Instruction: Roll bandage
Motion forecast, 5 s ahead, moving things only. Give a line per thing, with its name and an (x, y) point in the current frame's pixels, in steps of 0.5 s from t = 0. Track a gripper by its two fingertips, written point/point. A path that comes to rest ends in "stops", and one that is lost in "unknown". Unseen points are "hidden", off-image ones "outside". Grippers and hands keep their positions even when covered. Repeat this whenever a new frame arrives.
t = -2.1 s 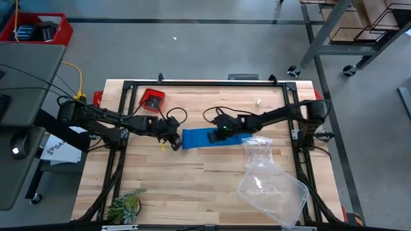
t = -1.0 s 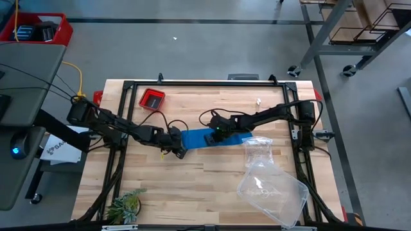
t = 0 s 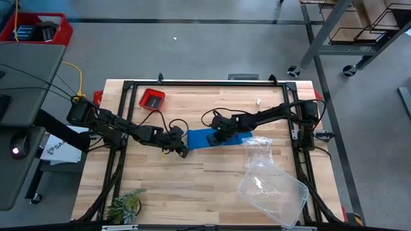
robot's left gripper: (186, 147)/(186, 147) (188, 148)/(188, 148) (192, 145)/(192, 145) (199, 145)/(199, 145) (197, 139)/(197, 139) (187, 141)/(187, 141) (193, 148)/(193, 148) (193, 146)/(193, 146) (190, 145)/(190, 145) (193, 142)/(193, 142) (198, 143)/(198, 143)
robot's right gripper: (214, 140)/(214, 140) (214, 140)/(214, 140) (214, 140)/(214, 140) (214, 140)/(214, 140) (215, 142)/(215, 142) (208, 136)/(208, 136) (202, 140)/(202, 140) (197, 137)/(197, 137) (198, 140)/(198, 140) stops

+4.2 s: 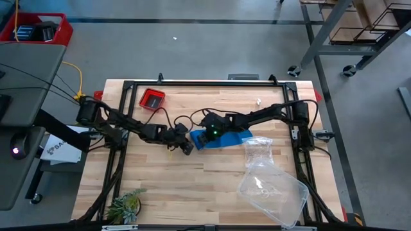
robot's left gripper: (190, 143)/(190, 143) (194, 142)/(194, 142) (199, 143)/(199, 143) (195, 139)/(195, 139) (195, 145)/(195, 145) (197, 145)/(197, 145) (200, 146)/(200, 146) (201, 148)/(201, 148) (200, 147)/(200, 147) (191, 142)/(191, 142) (193, 142)/(193, 142)
robot's right gripper: (199, 140)/(199, 140) (198, 142)/(198, 142) (199, 142)/(199, 142) (198, 138)/(198, 138) (202, 146)/(202, 146) (201, 143)/(201, 143) (200, 143)/(200, 143) (201, 145)/(201, 145) (202, 134)/(202, 134) (220, 132)/(220, 132) (233, 137)/(233, 137)

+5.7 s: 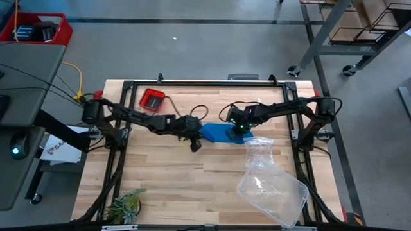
robot's left gripper: (204, 137)/(204, 137) (209, 137)/(209, 137) (208, 134)/(208, 134) (198, 143)/(198, 143) (200, 141)/(200, 141) (198, 134)/(202, 134) (204, 134)/(209, 132) (204, 132)/(209, 130) (203, 132)/(208, 129) stops
robot's right gripper: (237, 135)/(237, 135) (236, 135)/(236, 135) (235, 137)/(235, 137) (242, 139)/(242, 139) (244, 129)/(244, 129) stops

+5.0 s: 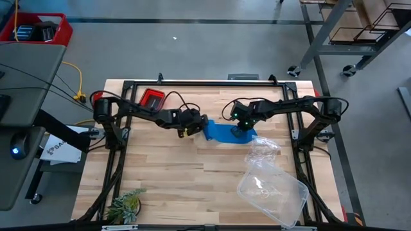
blue bandage: (230, 133) (231, 133) (230, 133) (217, 133) (210, 133) (207, 134) (207, 134) (210, 134) (212, 134) stops
robot's left gripper: (200, 131)/(205, 128) (205, 132)/(209, 129) (206, 132)/(206, 132) (186, 129)/(186, 129) (179, 131)/(180, 131) (171, 131)/(173, 132) (173, 131)/(177, 132) (169, 126)/(175, 127) (166, 128)/(173, 129) (168, 132)/(174, 133) (176, 132)/(183, 132)
robot's right gripper: (241, 129)/(241, 129) (240, 129)/(240, 129) (242, 130)/(242, 130) (236, 129)/(236, 129) (235, 137)/(235, 137) (236, 138)/(236, 138) stops

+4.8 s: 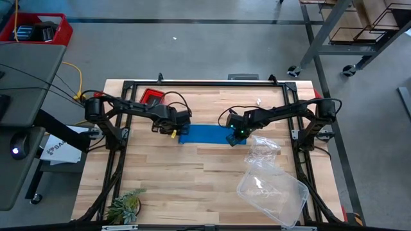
blue bandage: (213, 134) (217, 135) (221, 135) (221, 135) (221, 135) (222, 135) (225, 135) (227, 135) (227, 135) (228, 135) (231, 135)
robot's left gripper: (171, 133)/(177, 133) (184, 133)/(190, 133) (190, 133)/(196, 133) (182, 133)/(188, 133) (182, 136)/(188, 136) (187, 136)/(194, 136) (201, 133)/(202, 133) (203, 125)/(203, 125) (196, 142)/(196, 142) (203, 147)/(204, 147) (215, 140)/(215, 140)

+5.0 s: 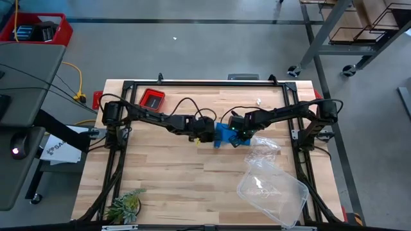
blue bandage: (231, 135) (232, 135) (232, 135) (233, 135) (236, 136) (239, 137) (239, 137) (233, 137) (223, 135) stops
robot's left gripper: (215, 140)/(215, 140) (217, 131)/(217, 131) (209, 135)/(209, 135) (212, 139)/(212, 139) (226, 135)/(226, 135) (234, 118)/(234, 118) (191, 83)/(191, 83) (162, 84)/(162, 84) (161, 87)/(161, 87) (164, 89)/(164, 89) (181, 107)/(181, 107)
robot's right gripper: (241, 139)/(241, 139) (245, 142)/(245, 142) (248, 137)/(248, 137) (253, 143)/(253, 143) (253, 142)/(253, 142) (254, 138)/(254, 138) (241, 134)/(241, 134) (232, 133)/(232, 133) (218, 133)/(218, 133) (227, 130)/(227, 130) (235, 136)/(235, 136)

